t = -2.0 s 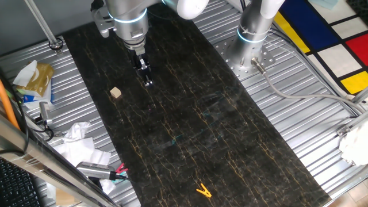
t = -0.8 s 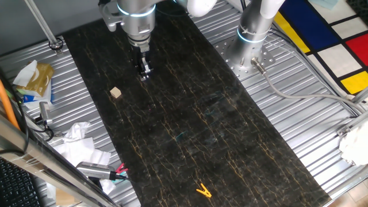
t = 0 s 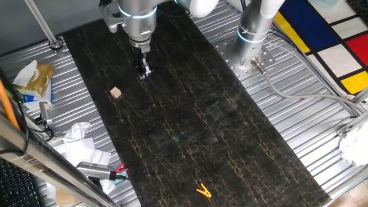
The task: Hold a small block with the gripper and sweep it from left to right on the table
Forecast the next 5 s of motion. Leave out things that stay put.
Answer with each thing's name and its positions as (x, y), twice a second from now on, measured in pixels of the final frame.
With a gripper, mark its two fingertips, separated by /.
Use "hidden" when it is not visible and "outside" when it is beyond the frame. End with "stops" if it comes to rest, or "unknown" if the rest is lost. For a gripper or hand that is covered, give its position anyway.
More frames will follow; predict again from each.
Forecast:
gripper: (142, 77)/(142, 77) (142, 77)/(142, 77) (142, 77)/(142, 77) (142, 79)/(140, 76) (140, 81)/(137, 77) (139, 83)/(135, 76) (136, 85)/(132, 77) (132, 84)/(128, 77) (129, 86)/(123, 76) (124, 88)/(118, 77) (122, 89)/(116, 78)

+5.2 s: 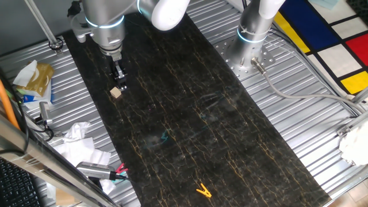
gripper: (121, 89)/(115, 78) (119, 87)/(113, 77) (118, 88)/(112, 78) (117, 90)/(110, 79) (116, 91)/(109, 80) (114, 92)/(108, 81) stops

